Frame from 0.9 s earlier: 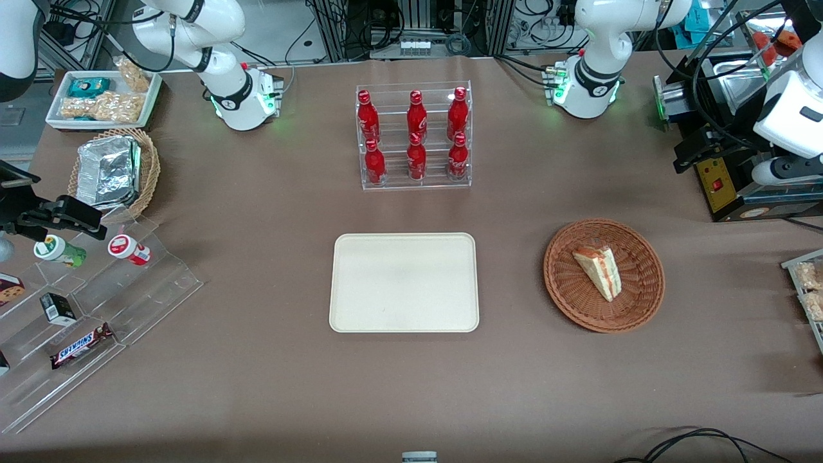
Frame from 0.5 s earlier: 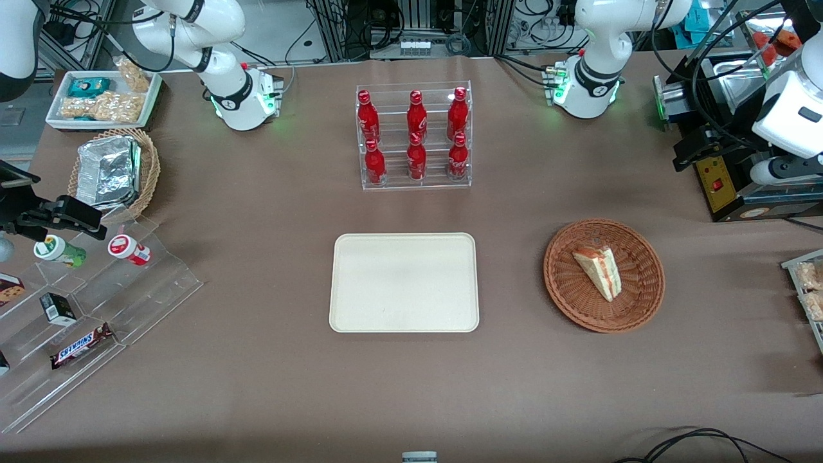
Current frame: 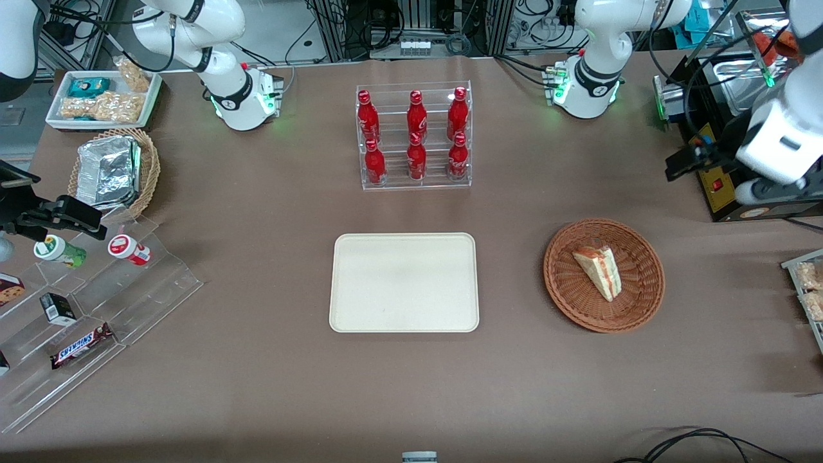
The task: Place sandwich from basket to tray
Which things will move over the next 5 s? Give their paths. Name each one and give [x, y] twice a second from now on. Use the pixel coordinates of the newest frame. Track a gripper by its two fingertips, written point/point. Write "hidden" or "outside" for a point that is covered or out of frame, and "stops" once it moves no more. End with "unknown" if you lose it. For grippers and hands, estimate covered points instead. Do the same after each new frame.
triangular sandwich: [599, 271] [599, 271] [599, 271] [599, 271] [599, 271] [603, 271] [600, 271] [547, 276] [494, 282] [420, 283] [406, 279]
gripper: [669, 177]/[720, 169] [639, 232]/[680, 216] [611, 264]/[642, 246] [594, 264]/[620, 243] [588, 266]/[614, 245] [597, 266]/[607, 257] [605, 262]/[608, 260] [583, 263]/[585, 261] [492, 257]/[495, 256] [420, 262]/[423, 262] [405, 260]/[411, 260]

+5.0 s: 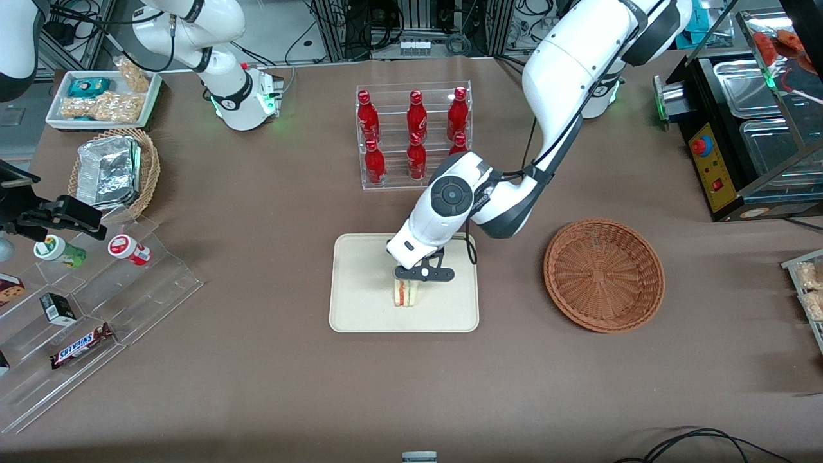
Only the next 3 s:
gripper: [405, 260]/[411, 260] [398, 263]/[419, 262] [439, 262]/[479, 253] [573, 229]/[618, 218] [685, 187]/[734, 175] [714, 147]/[769, 141] [701, 135]/[757, 129]

